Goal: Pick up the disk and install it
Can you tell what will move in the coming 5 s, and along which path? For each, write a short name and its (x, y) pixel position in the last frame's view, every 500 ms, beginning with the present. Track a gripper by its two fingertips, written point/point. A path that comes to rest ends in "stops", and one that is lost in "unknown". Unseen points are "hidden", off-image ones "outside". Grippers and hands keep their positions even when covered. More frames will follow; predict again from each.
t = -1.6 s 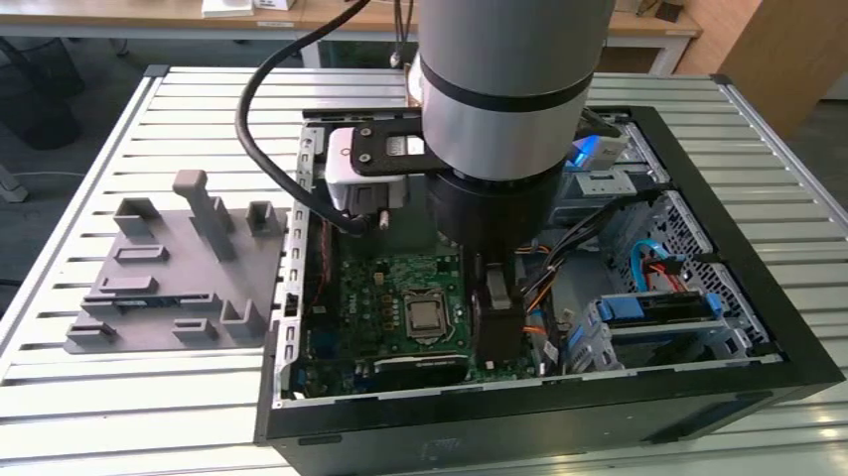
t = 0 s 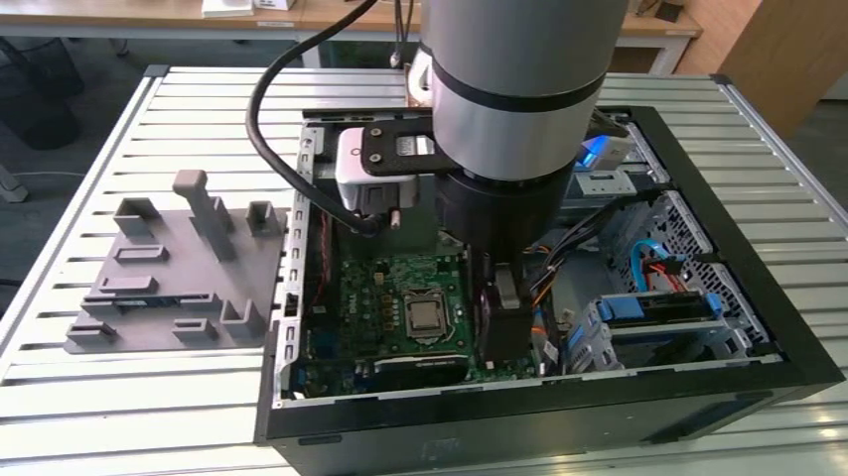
gripper: (478, 251)/(492, 340) (480, 251)/(494, 340) (482, 251)/(496, 340) (484, 251)/(498, 340) (486, 251)/(500, 340) (488, 251)/(502, 340) (489, 250)/(504, 340) (491, 250)/(506, 340) stops

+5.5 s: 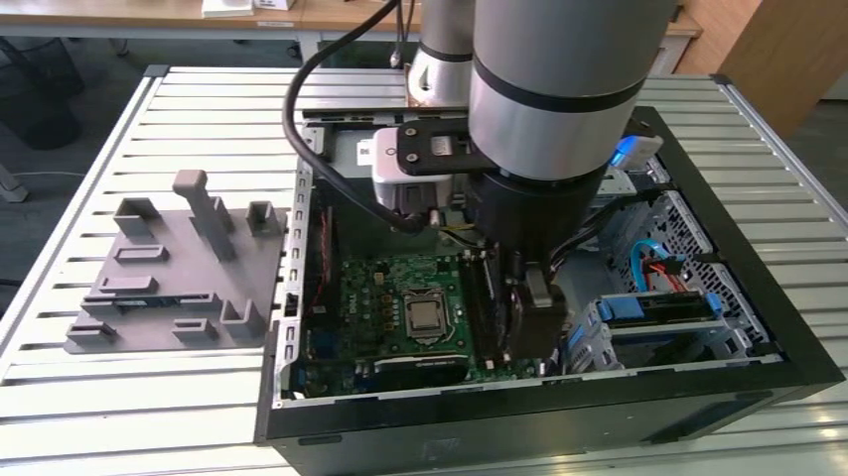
gripper: (498, 250)/(515, 339) (500, 250)/(517, 339) (502, 250)/(519, 339) (504, 250)/(521, 339) (505, 247)/(523, 336) (507, 241)/(525, 331) (508, 242)/(525, 328) (509, 254)/(522, 320) (518, 257)/(531, 317) (532, 257)/(546, 315) (543, 263)/(554, 308)

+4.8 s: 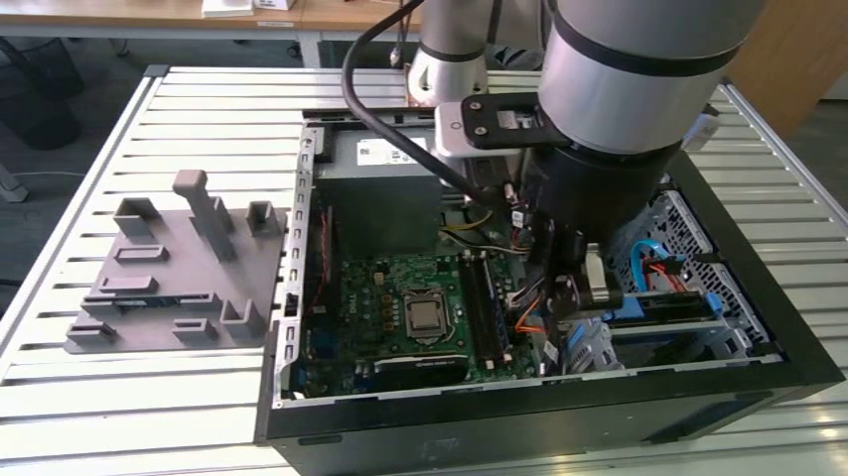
gripper: (540, 262)/(552, 310) (544, 263)/(555, 308) (545, 261)/(557, 306) (547, 257)/(559, 302) (551, 258)/(562, 296) (558, 259)/(567, 290) (567, 257)/(576, 287) (569, 257)/(578, 287) (572, 253)/(581, 283) (578, 248)/(588, 278) (596, 246)/(607, 276)

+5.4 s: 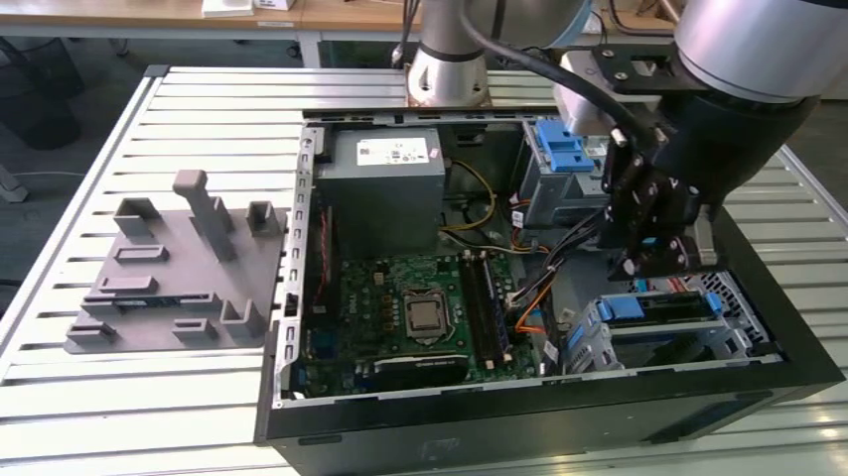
gripper: (610, 245)/(621, 274) (624, 243)/(635, 272) (633, 242)/(645, 271) (642, 241)/(655, 270) (643, 241)/(656, 270) (649, 241)/(662, 270) (655, 242)/(668, 271) (658, 246)/(671, 274) (661, 249)/(675, 276) (665, 257)/(672, 271) (667, 260)/(672, 270)

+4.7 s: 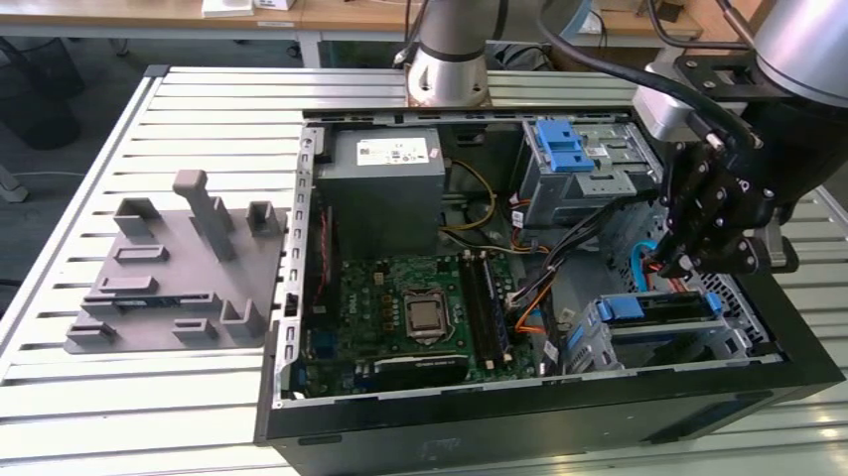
gripper: (665, 257)/(673, 272) (668, 262)/(671, 268) (667, 263)/(670, 268) (668, 263)/(671, 269) (668, 263)/(671, 269) (666, 260)/(672, 273) (661, 265)/(668, 278) (657, 273)/(659, 279) stops

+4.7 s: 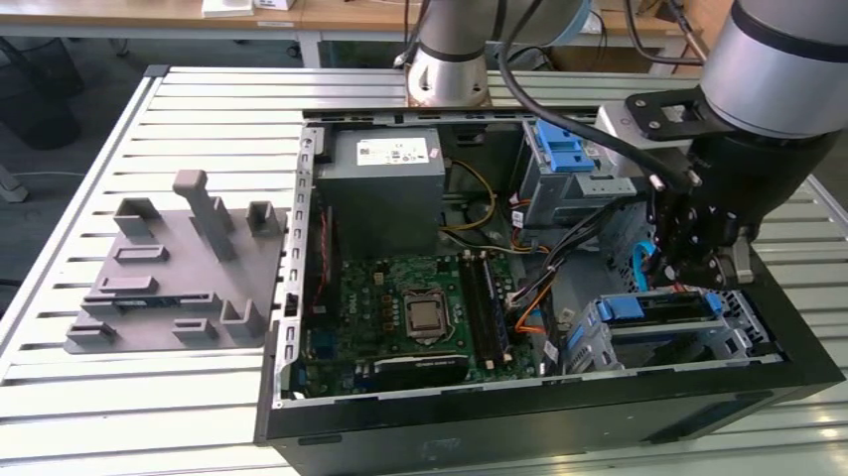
gripper: (660, 273)/(662, 279) (658, 278)/(661, 283) (659, 282)/(662, 287) (661, 284)/(664, 290) (662, 286)/(664, 292) (662, 289)/(664, 295) stops

